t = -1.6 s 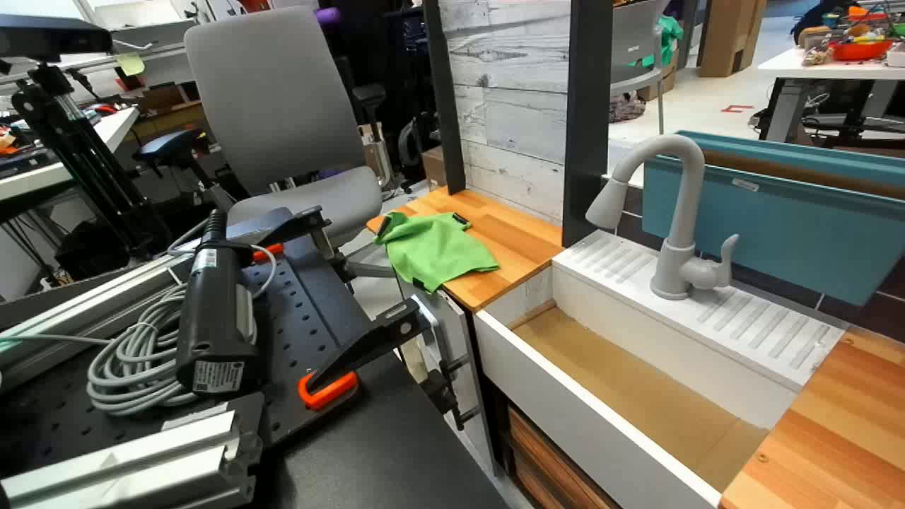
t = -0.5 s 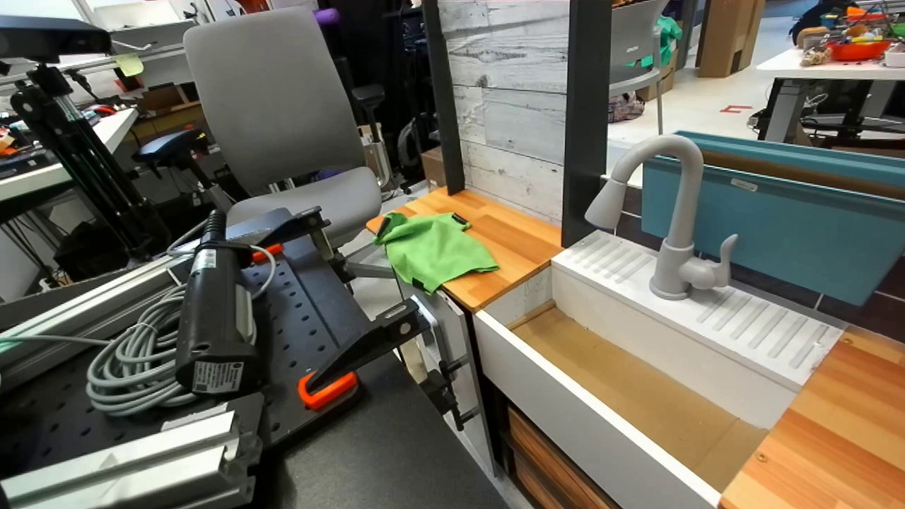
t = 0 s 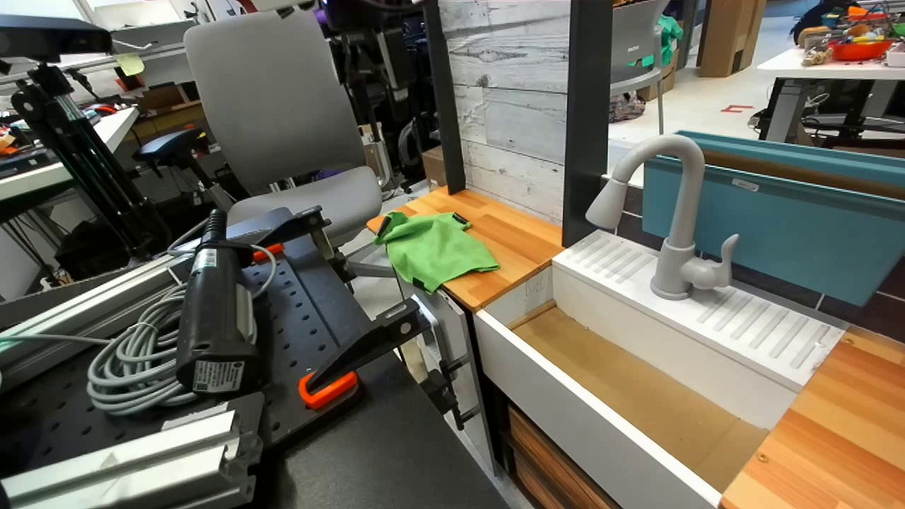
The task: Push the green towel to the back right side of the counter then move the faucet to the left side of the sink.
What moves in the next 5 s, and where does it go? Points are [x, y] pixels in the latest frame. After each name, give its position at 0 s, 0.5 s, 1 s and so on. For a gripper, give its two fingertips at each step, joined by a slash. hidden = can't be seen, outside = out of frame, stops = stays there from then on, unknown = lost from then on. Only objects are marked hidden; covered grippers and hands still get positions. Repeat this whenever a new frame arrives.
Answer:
green towel: [434, 249] [434, 249] [434, 249] [437, 247] [450, 240] [472, 235] [489, 238] [501, 246] stops
gripper: [402, 114]/[368, 111] [426, 194]/[397, 185] [424, 229]/[397, 221] [434, 240]/[408, 233] [450, 232]/[423, 225] [476, 223]/[450, 216] [497, 230]/[470, 220] [511, 240]/[484, 228] [516, 244]/[490, 229] [493, 235]/[468, 221] [475, 217]/[449, 204]

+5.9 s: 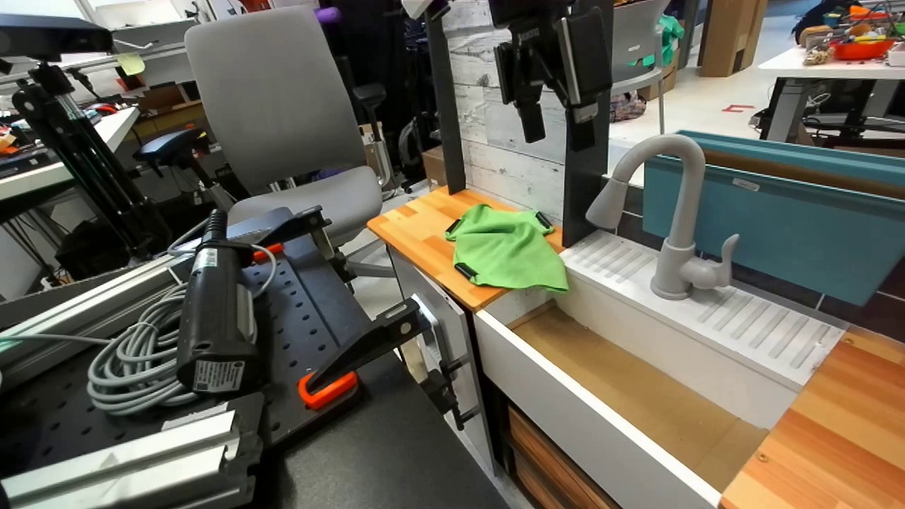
gripper: [582, 149]/[537, 142] [602, 152]/[561, 132] [634, 187]/[592, 156] [629, 209]/[605, 189] [621, 210]/[606, 197] [615, 203]/[603, 189] [613, 193]/[605, 178] [613, 189]/[606, 173] [602, 172]/[595, 149] [612, 146]/[602, 107] [610, 146]/[601, 99]

